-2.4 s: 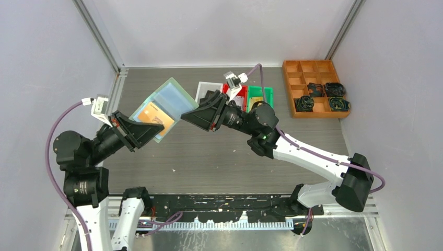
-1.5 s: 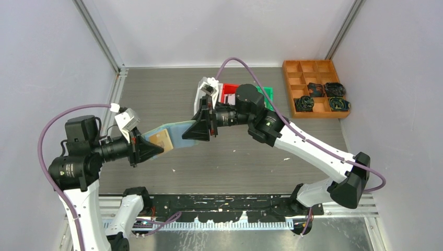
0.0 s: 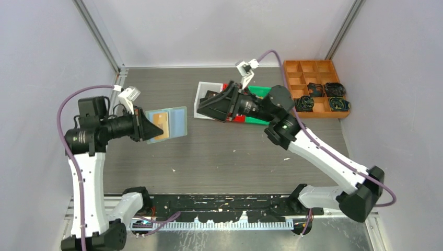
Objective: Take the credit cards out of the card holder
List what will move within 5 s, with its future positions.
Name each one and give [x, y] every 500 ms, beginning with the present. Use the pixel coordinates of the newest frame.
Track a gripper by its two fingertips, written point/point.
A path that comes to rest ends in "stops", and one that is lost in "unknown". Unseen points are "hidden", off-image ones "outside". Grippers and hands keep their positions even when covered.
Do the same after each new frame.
orange credit card: [161, 126] [164, 130] [166, 129] [167, 130] [171, 129] [173, 128] [174, 128] [176, 128] [178, 127] [200, 116] [227, 103]
robot's right gripper: [197, 110]/[198, 105] [174, 129]/[175, 129] [173, 129]/[173, 129] [172, 129]/[172, 129] [179, 128]/[179, 128] [180, 128]/[180, 128] [183, 128]/[183, 128] [185, 129]/[184, 128] [182, 125]/[182, 125] [192, 126]/[192, 126] [233, 101]/[233, 101]

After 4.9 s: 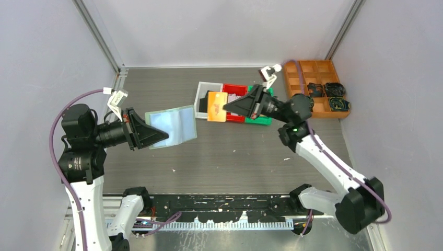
orange credit card: [217, 107] [254, 100] [258, 104] stops
robot's right gripper: [223, 106]/[223, 106] [259, 98]/[259, 98] [261, 99]/[262, 100] [258, 100]/[259, 101] [259, 88]/[266, 90] [216, 97]/[221, 93] [203, 127]/[202, 121] [198, 129]/[198, 126] [196, 129]/[196, 124] [195, 128]/[197, 120] [192, 127]/[192, 121]

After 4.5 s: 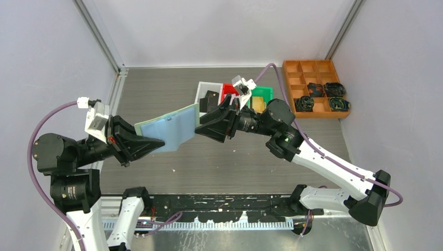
robot's right gripper: [195, 129]/[196, 120] [191, 127]/[190, 122] [193, 135]/[190, 131] [190, 131]/[188, 127] [194, 139]/[192, 131] [192, 136]/[192, 136] [194, 134]/[194, 129] [216, 129]/[217, 118] [195, 134]/[194, 122] [194, 133]/[193, 122] [197, 135]/[197, 123]

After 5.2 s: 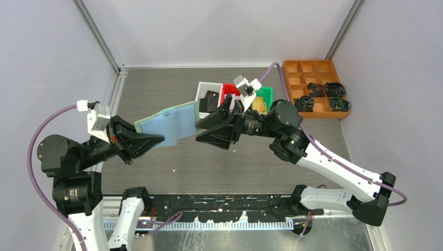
robot's right gripper: [196, 136]/[195, 124] [195, 135]/[196, 123] [192, 134]/[192, 122] [189, 131]/[189, 120] [181, 126]/[181, 115] [183, 124]/[184, 113] [183, 124]/[185, 113] [182, 125]/[184, 115] [179, 134]/[179, 124] [186, 146]/[184, 133] [185, 137]/[185, 133]

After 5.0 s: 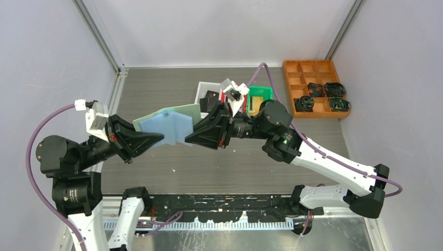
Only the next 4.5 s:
green card holder with blue sleeves: [168, 125] [168, 127] [169, 129] [170, 136] [169, 137] [167, 132] [165, 128] stops
robot's left gripper: [162, 130]/[163, 132] [162, 133]/[163, 135] [162, 131]/[165, 139] [160, 125]/[164, 137] [161, 127]/[165, 134] [160, 130]/[161, 130] [155, 125]/[156, 125] stops
robot's right gripper: [185, 138]/[185, 133] [187, 134]/[188, 130] [181, 135]/[181, 135] [188, 138]/[188, 138] [181, 141]/[181, 140] [182, 142]/[189, 125] [194, 140]/[197, 129] [185, 146]/[187, 138] [159, 191]/[159, 181] [153, 174]/[153, 166]

